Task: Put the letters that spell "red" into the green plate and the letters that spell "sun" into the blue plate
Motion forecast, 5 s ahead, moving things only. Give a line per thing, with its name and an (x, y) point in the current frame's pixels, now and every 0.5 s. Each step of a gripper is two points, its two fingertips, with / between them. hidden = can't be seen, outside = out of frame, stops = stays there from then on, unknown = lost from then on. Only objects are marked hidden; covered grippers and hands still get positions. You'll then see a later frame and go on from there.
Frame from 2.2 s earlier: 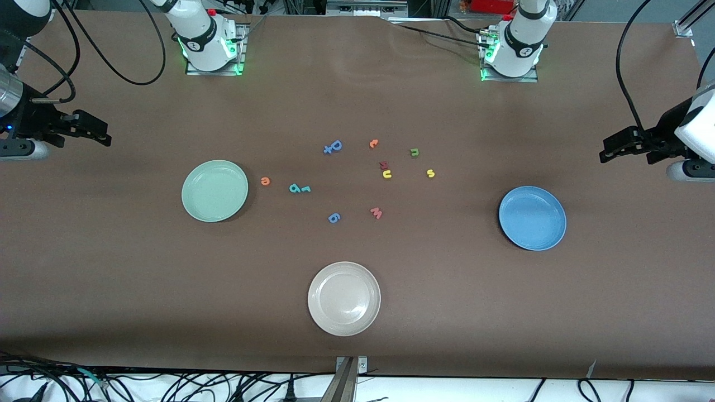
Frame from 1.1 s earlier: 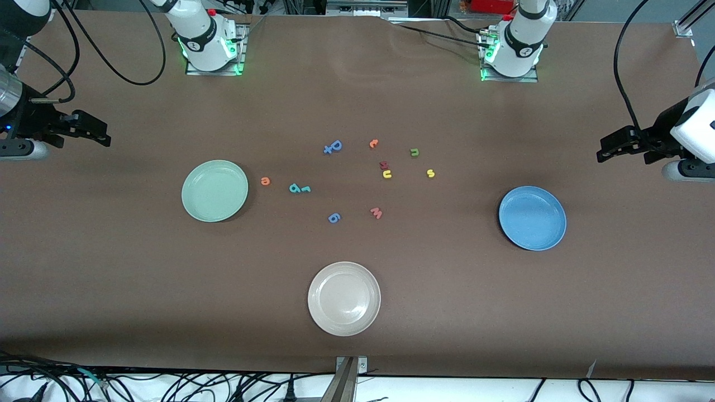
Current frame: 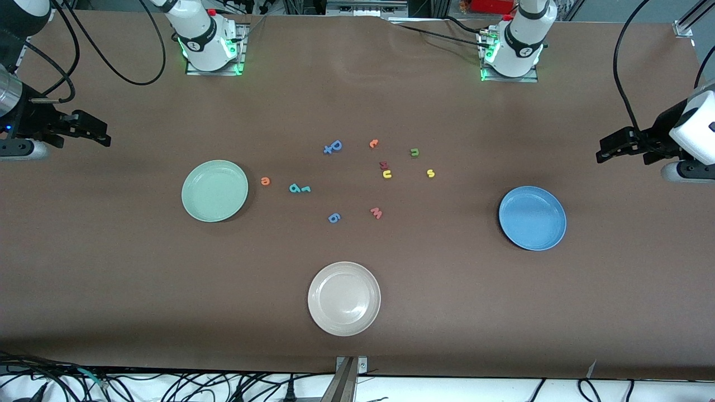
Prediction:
robot's right gripper: (65, 144)/(108, 143) (65, 144)/(108, 143) (65, 144)/(108, 143) (66, 144)/(109, 143) (67, 143)/(110, 142) (68, 143)/(111, 142) (69, 141)/(112, 140) (75, 141)/(117, 139) (76, 139)/(118, 136) (81, 140)/(121, 138) (84, 139)/(125, 136)

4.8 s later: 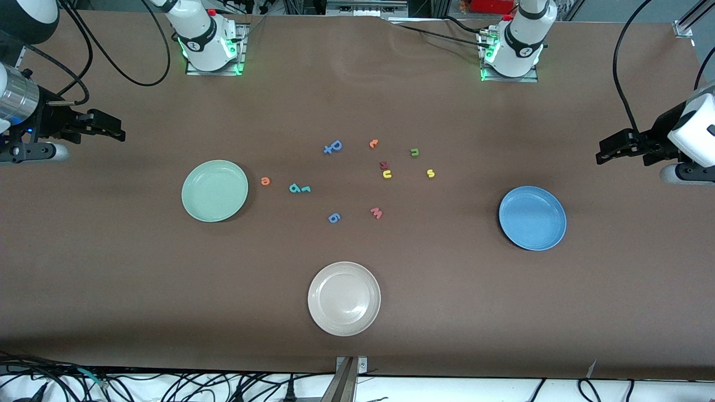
robot's left gripper: (598, 159)/(642, 161) (598, 159)/(642, 161) (598, 159)/(642, 161) (583, 170)/(624, 172) (504, 174)/(540, 178) (436, 179)/(467, 178) (421, 173)/(450, 169) (417, 179)/(443, 174) (416, 177)/(439, 173) (417, 176)/(436, 173) (423, 176)/(430, 175)
robot's right gripper: (82, 140)/(123, 137) (88, 140)/(128, 137) (131, 155)/(170, 151) (231, 177)/(264, 185) (259, 178)/(278, 203) (293, 175)/(304, 199) (300, 173)/(308, 194) (305, 179)/(311, 196) (305, 181)/(311, 196) (305, 183)/(310, 195) (308, 189)/(310, 194)

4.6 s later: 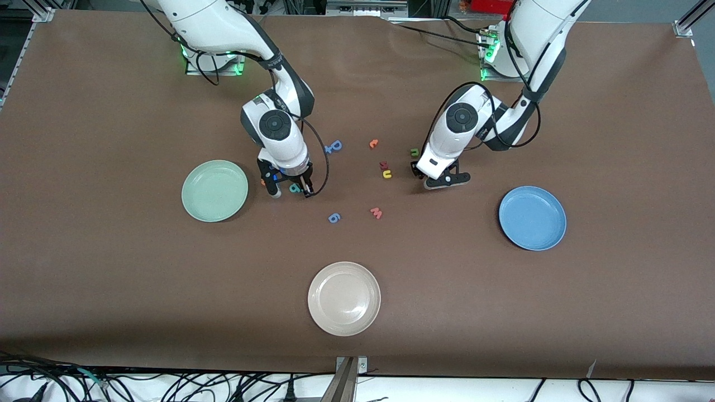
robot's left gripper: (420, 176)/(434, 174) (423, 176)/(429, 175) (428, 176)/(435, 175) (481, 199)/(489, 198) (526, 208)/(534, 208) (514, 209)/(537, 211) (443, 186)/(472, 184) (412, 157)/(440, 152) (402, 151)/(428, 144) (402, 151)/(424, 146) (407, 151)/(414, 149)
robot's right gripper: (306, 184)/(311, 195) (308, 191)/(310, 196) (287, 188)/(290, 192) (219, 184)/(223, 189) (195, 177)/(200, 181) (200, 174)/(206, 177) (196, 170)/(217, 182) (208, 172)/(234, 186) (248, 177)/(270, 190) (282, 177)/(300, 192) (290, 182)/(305, 196)

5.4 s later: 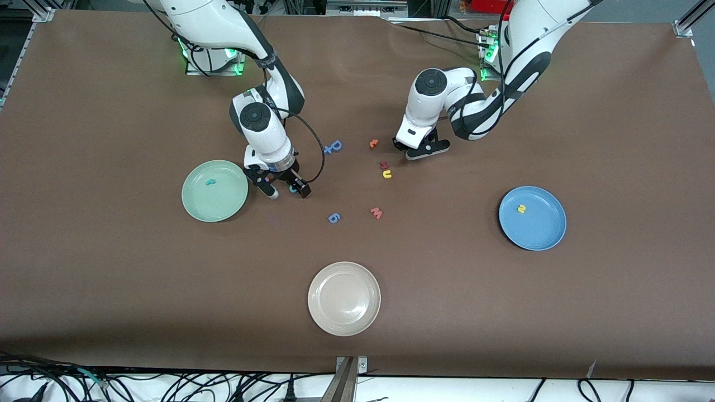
teal letter d: (294, 188) (292, 191) (273, 191) hidden (214, 194) stops
robot's left gripper: (407, 151)/(414, 149) (419, 177)/(426, 175) (451, 207)/(459, 204) (509, 220)/(519, 220) (529, 221)/(551, 223) (438, 206)/(468, 205) (384, 189)/(413, 186) (378, 187)/(404, 182) (377, 184)/(403, 179) (371, 176)/(396, 172) (374, 176)/(391, 173)
robot's right gripper: (291, 184)/(305, 196) (294, 188)/(301, 194) (278, 188)/(286, 195) (230, 187)/(239, 194) (214, 180)/(230, 190) (238, 171)/(259, 185) (255, 174)/(272, 189) (255, 177)/(270, 192) (261, 182)/(267, 188) (262, 182)/(268, 188) (223, 187)/(230, 192)

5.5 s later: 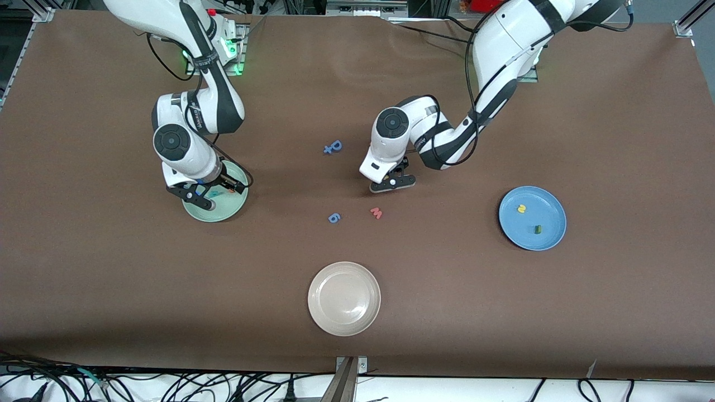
robot's left gripper: (376, 176)/(388, 174) (378, 176)/(386, 175) (397, 196)/(405, 194) (466, 224)/(475, 222) (525, 230)/(534, 229) (540, 227)/(570, 224) (596, 210)/(632, 212) (614, 167)/(657, 167) (617, 136)/(665, 138) (613, 145)/(659, 147) (615, 147)/(661, 149)
robot's right gripper: (214, 178)/(236, 190) (195, 173)/(225, 184) (113, 138)/(154, 141) (92, 137)/(133, 137) (91, 125)/(132, 126) (73, 129)/(115, 131) (71, 135)/(114, 137) (77, 135)/(120, 136) stops

